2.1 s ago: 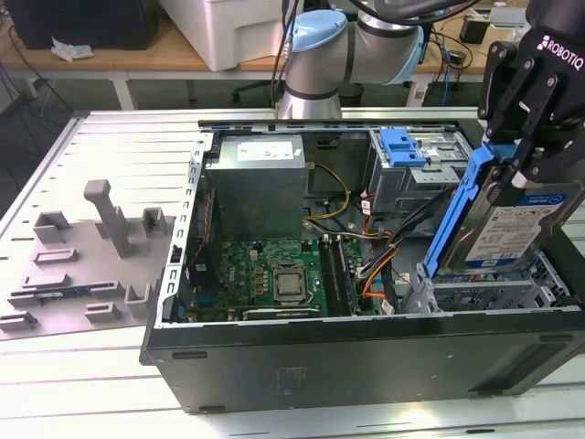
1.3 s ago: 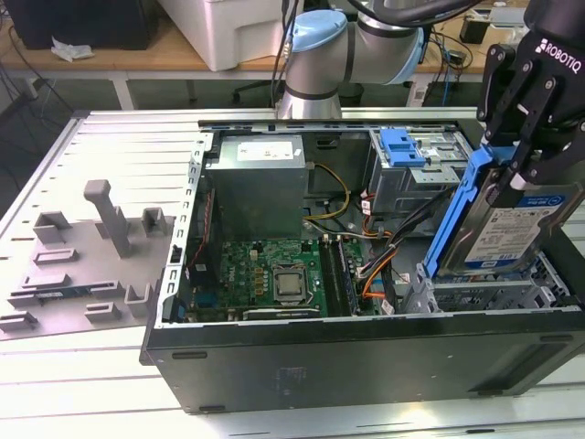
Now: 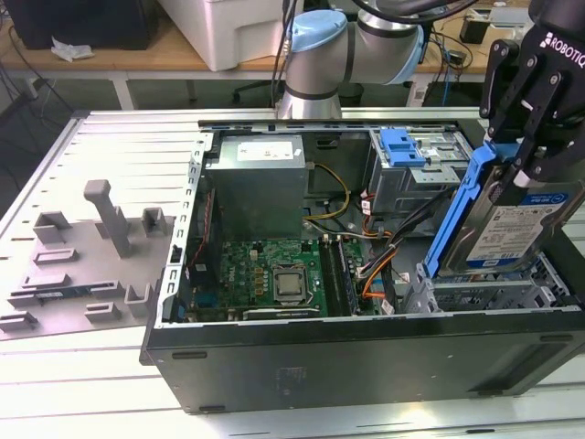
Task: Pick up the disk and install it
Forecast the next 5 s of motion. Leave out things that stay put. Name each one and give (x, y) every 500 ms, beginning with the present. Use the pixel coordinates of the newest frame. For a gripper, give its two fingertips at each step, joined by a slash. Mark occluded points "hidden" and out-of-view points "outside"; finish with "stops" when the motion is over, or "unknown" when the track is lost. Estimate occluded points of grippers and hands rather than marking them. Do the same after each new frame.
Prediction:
hard disk in blue caddy: (502, 216) (501, 217) (501, 218) (500, 221) (499, 223) (499, 225) (498, 228) (496, 230) (495, 234) (494, 237) (486, 250)
gripper: (488, 176)/(504, 197) (488, 176)/(504, 197) (487, 178)/(503, 198) (486, 181)/(501, 202) (485, 183)/(500, 203) (486, 185)/(500, 206) (485, 187)/(499, 208) (483, 191)/(497, 212) (481, 194)/(495, 215) stops

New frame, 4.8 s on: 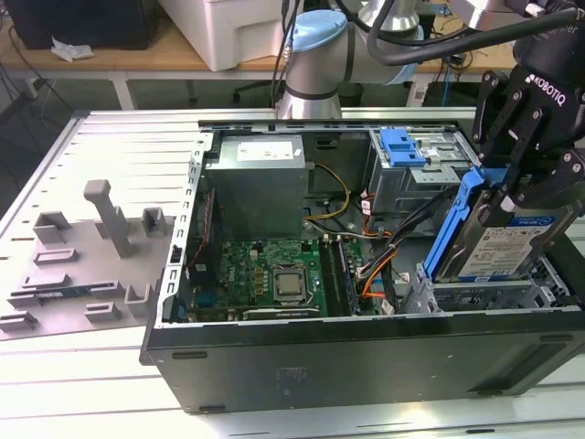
hard disk in blue caddy: (494, 237) (475, 269) (464, 289) stops
gripper: (480, 197)/(493, 218) (480, 197)/(494, 219) (475, 186)/(501, 226) (475, 183)/(504, 228) (474, 184)/(503, 229) (474, 184)/(503, 229) (474, 184)/(504, 229) (483, 181)/(513, 225) (500, 180)/(532, 223) (515, 179)/(548, 222) (518, 182)/(547, 225)

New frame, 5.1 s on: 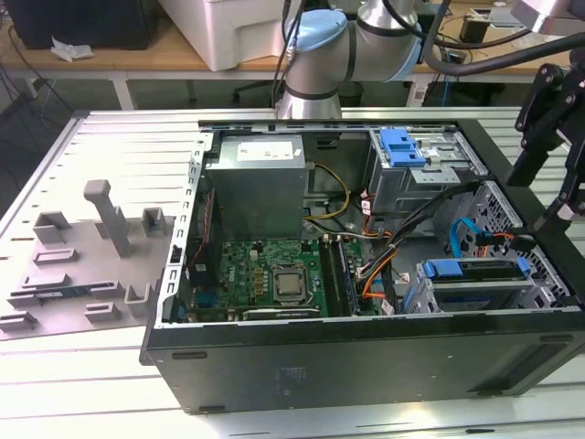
gripper: (519, 183)/(547, 225) (531, 192)/(561, 233) (533, 188)/(562, 228) (534, 186)/(562, 224) (533, 185)/(559, 220) (531, 185)/(555, 219) (528, 186)/(550, 219) (525, 192)/(546, 225) (521, 198)/(541, 232) (517, 204)/(536, 238) (516, 206)/(536, 240)

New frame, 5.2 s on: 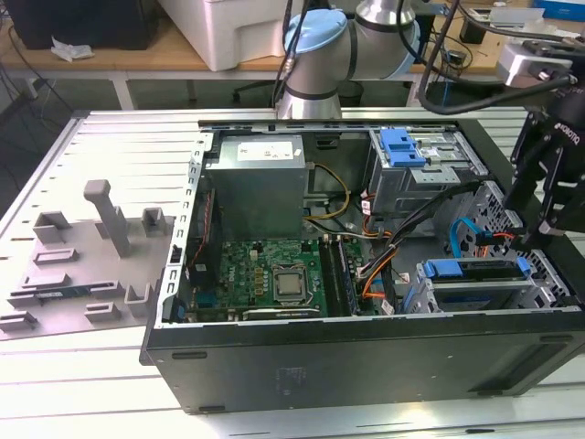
gripper: (515, 207)/(535, 241) (513, 212)/(531, 246) (512, 214)/(530, 248) (512, 214)/(530, 248) (513, 217)/(532, 251) (513, 218)/(533, 252) (513, 218)/(532, 252) (513, 218)/(532, 252) (513, 218)/(532, 252) (514, 223)/(528, 249) (517, 231)/(523, 243)

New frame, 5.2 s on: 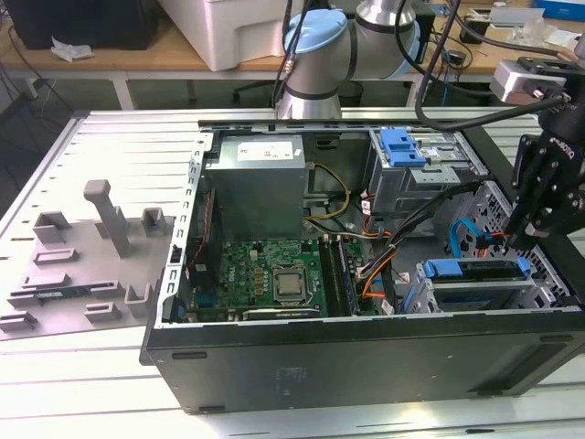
gripper: (516, 231)/(523, 243) (516, 231)/(521, 243) (517, 230)/(522, 241) (514, 228)/(520, 240) (514, 228)/(519, 239) (514, 228)/(519, 239) (514, 228)/(519, 239) (514, 228)/(519, 239) (507, 221)/(512, 232) (512, 224)/(518, 235) (511, 224)/(517, 235)

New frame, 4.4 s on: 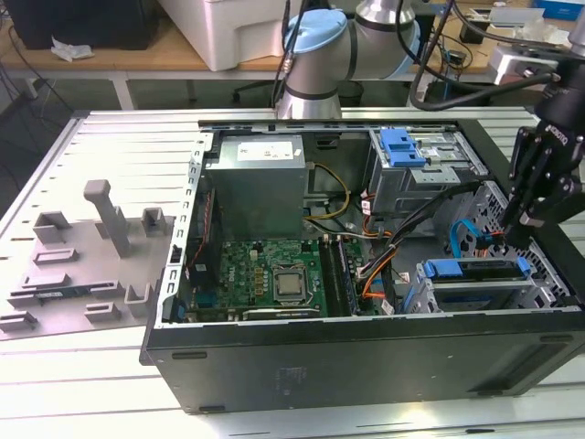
gripper: (512, 224)/(518, 235) (512, 224)/(517, 235) (512, 225)/(518, 236) (514, 226)/(522, 237) (515, 229)/(522, 240) (516, 231)/(524, 243) (516, 232)/(524, 243) (519, 232)/(526, 243) stops

